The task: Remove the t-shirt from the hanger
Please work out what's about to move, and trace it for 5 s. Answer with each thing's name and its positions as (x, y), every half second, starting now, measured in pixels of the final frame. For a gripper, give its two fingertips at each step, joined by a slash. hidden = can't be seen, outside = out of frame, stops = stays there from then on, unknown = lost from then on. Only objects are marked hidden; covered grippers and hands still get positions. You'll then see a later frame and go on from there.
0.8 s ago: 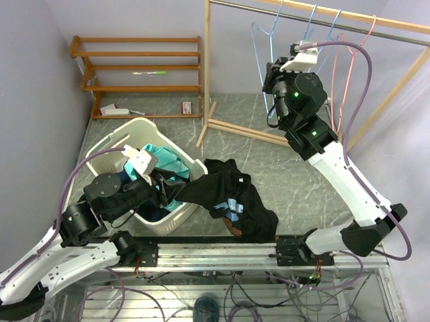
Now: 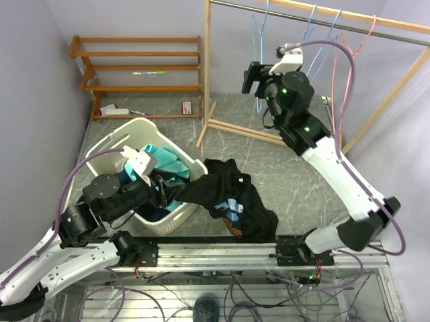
black t-shirt: (232, 199) (232, 199) (232, 199) (232, 199) (227, 188) (187, 140) (163, 117) (163, 138) (163, 182) (163, 190) (163, 189)
robot's left gripper: (176, 174)/(185, 184) (171, 173)/(182, 183) (169, 172)/(180, 180) (169, 171)/(181, 180) (168, 171)/(179, 179) (151, 168)/(163, 174) (134, 166)/(147, 171) (134, 165)/(147, 170) (123, 167)/(136, 170) (126, 165)/(139, 169) (123, 165)/(140, 169)
robot's right gripper: (246, 71)/(272, 72) (243, 150)/(261, 139) (238, 203)/(255, 197) (227, 211)/(247, 204) (228, 181)/(229, 180) (175, 117)/(176, 116) (159, 70)/(160, 69) (161, 93)/(162, 92) (156, 165)/(157, 164) (152, 185)/(156, 181) (148, 167)/(166, 150)

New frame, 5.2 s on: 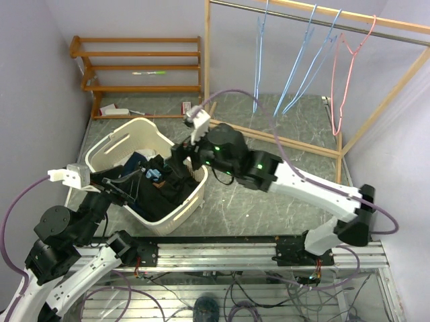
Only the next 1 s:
robot's left gripper: (123, 165)/(140, 169) (138, 163)/(157, 166) (141, 163)/(159, 167)
robot's right gripper: (166, 161)/(185, 144) (234, 179)/(255, 167) (266, 180)/(286, 175)

